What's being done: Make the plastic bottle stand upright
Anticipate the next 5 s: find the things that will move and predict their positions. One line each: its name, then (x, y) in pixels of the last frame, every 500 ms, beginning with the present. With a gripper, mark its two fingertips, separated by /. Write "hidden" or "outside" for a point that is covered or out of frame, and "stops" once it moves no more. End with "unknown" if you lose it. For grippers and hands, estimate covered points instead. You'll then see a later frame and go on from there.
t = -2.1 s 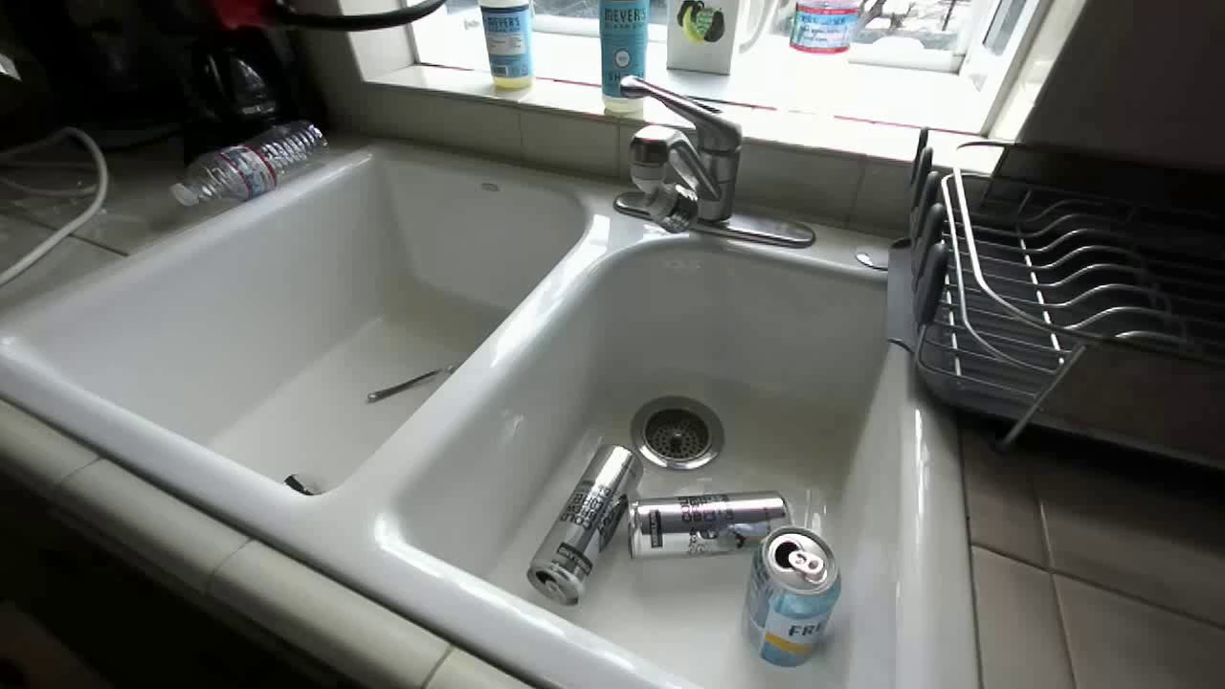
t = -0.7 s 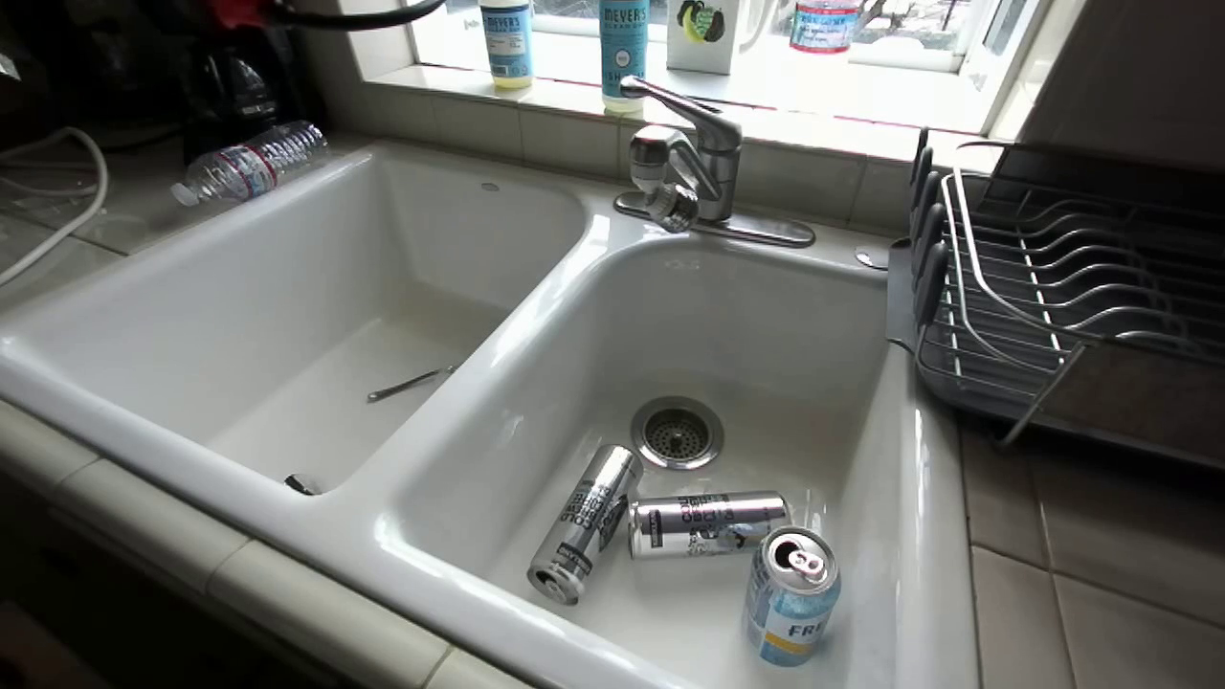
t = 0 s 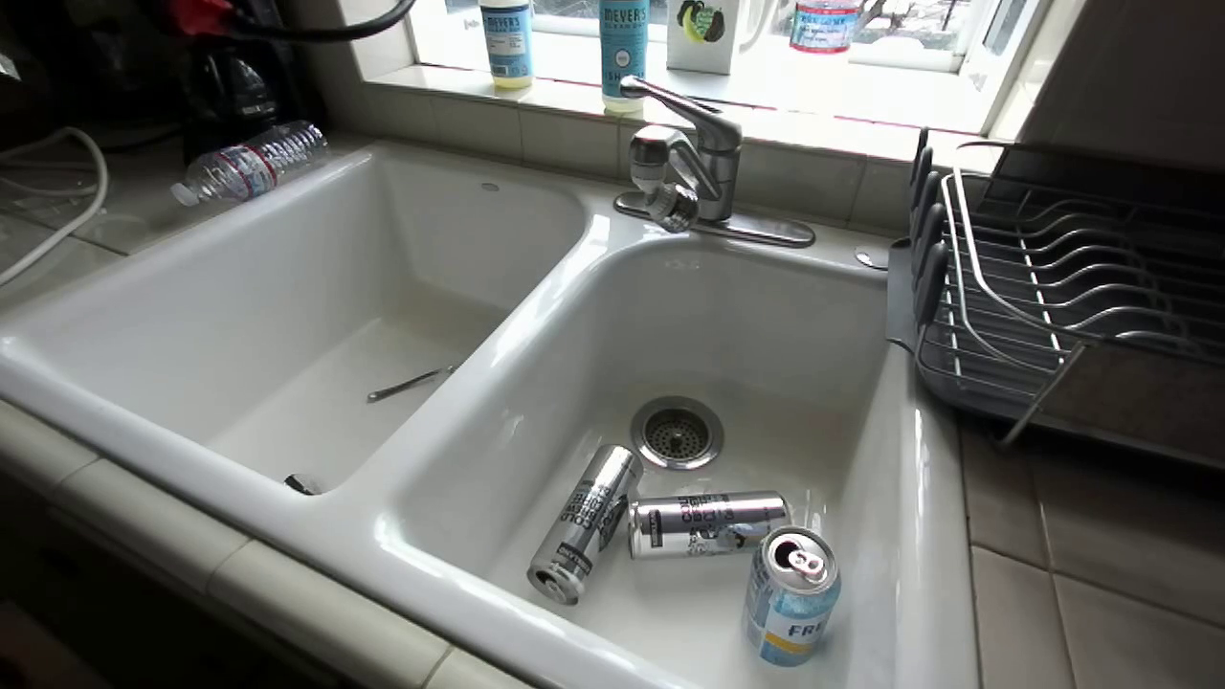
black robot gripper: outside outside outside outside (90, 155)/(75, 111) (148, 214)/(140, 160) (159, 214)/(152, 159) (168, 214)/(163, 158) (187, 215)/(182, 158) (197, 215)/(194, 163) (200, 211)/(196, 169)

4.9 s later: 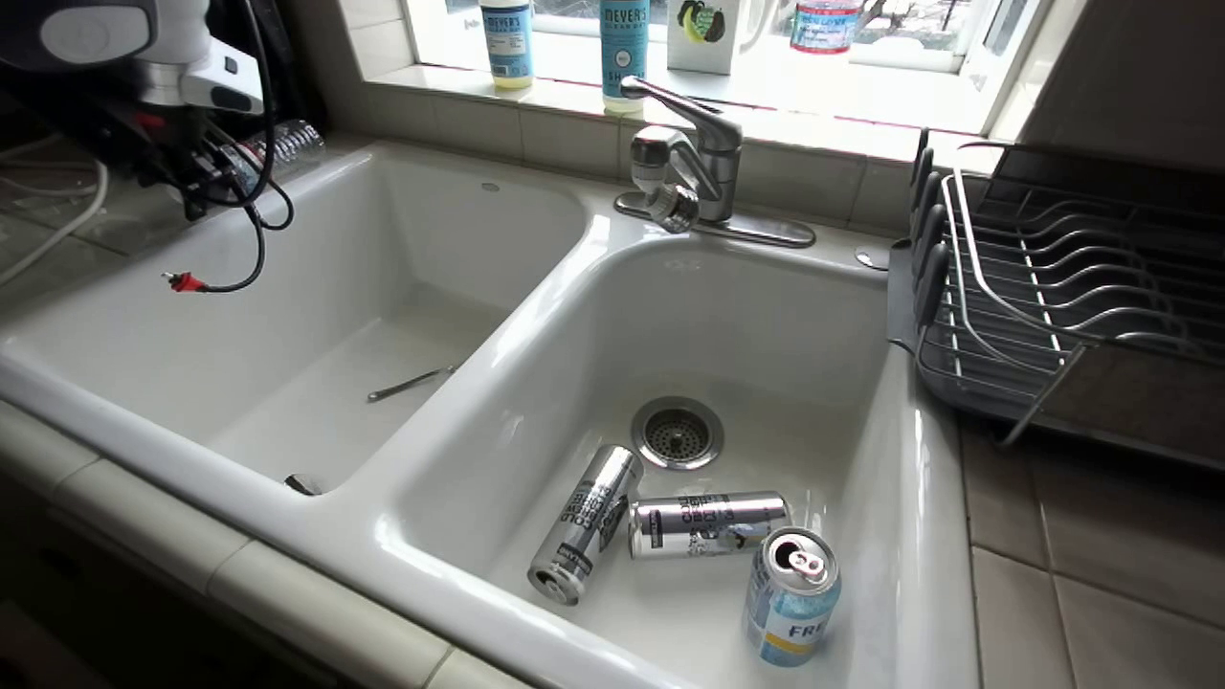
clear plastic water bottle: (251, 161) (244, 157) (233, 141) (165, 56) (80, 20) (57, 15) (50, 7) (66, 48) (62, 73) (35, 71) (64, 86)
black robot gripper: (203, 212)/(199, 170) (194, 205)/(188, 167) (180, 185)/(173, 147) (102, 79)/(99, 41) outside outside outside (4, 19)/(34, 0) (4, 33)/(38, 10) (0, 27)/(24, 10) (10, 40)/(50, 21)

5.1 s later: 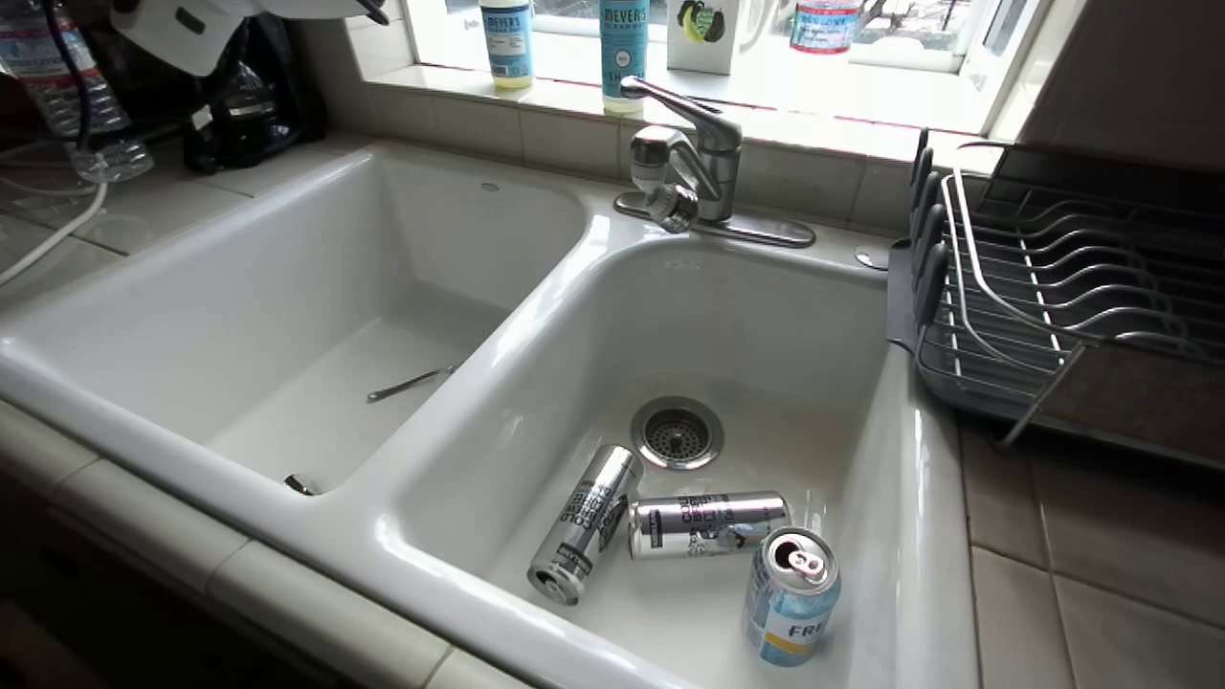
clear plastic water bottle: (69, 88) (78, 98) (86, 107) (85, 109) (77, 104) (76, 110) (82, 124) (82, 126) (88, 134) (82, 140) (79, 140)
black robot gripper: (12, 42)/(54, 23) (18, 52)/(60, 33) (24, 63)/(66, 42) (25, 63)/(68, 44) (22, 57)/(67, 41) (25, 61)/(70, 47) (29, 73)/(75, 57) (25, 73)/(73, 57) (10, 80)/(90, 56) (0, 70)/(89, 40) (0, 31)/(69, 12)

